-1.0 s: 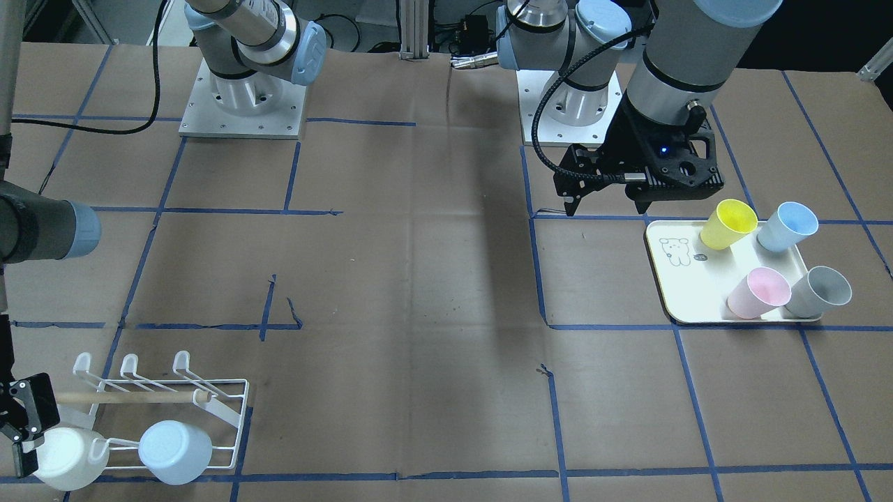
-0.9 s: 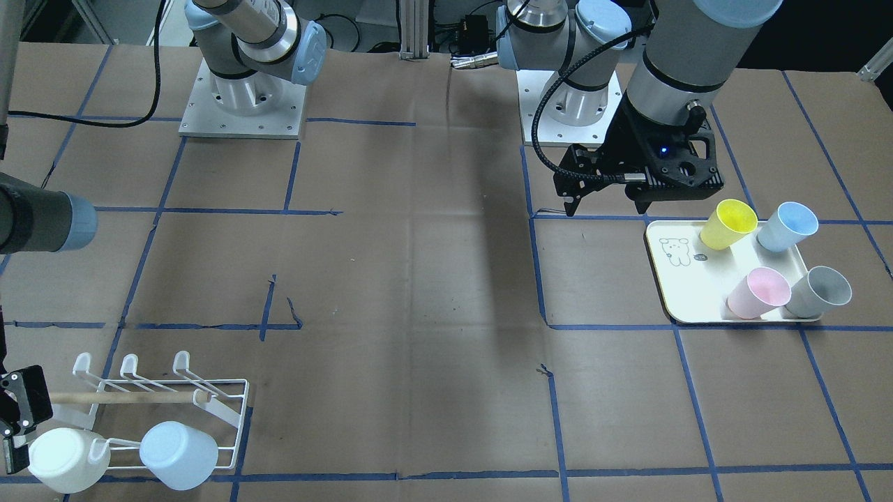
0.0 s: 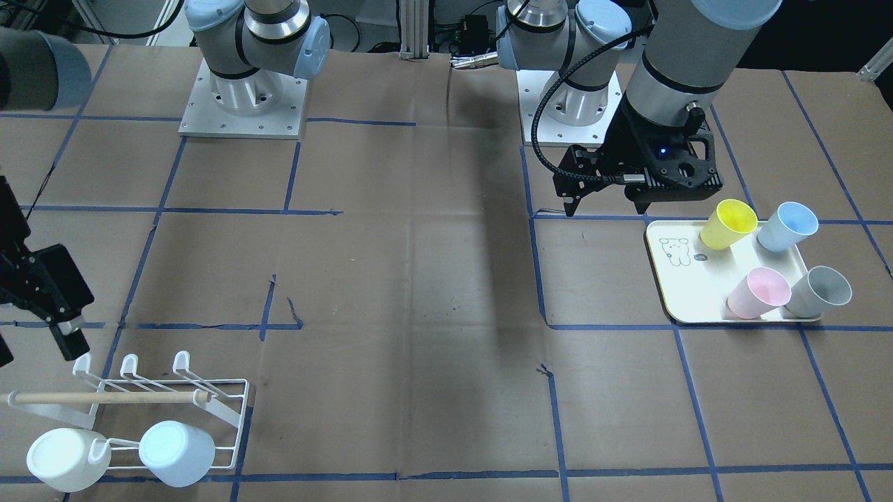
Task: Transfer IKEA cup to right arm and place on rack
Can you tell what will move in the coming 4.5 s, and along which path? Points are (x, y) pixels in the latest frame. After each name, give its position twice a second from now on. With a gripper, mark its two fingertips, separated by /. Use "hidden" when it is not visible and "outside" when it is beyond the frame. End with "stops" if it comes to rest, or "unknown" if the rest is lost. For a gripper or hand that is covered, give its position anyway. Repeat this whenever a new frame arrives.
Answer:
robot's right gripper: (76, 360)/(6, 369) (156, 269)/(91, 267) (233, 200)/(164, 197) (254, 179)/(184, 178) (253, 170)/(184, 169) stops

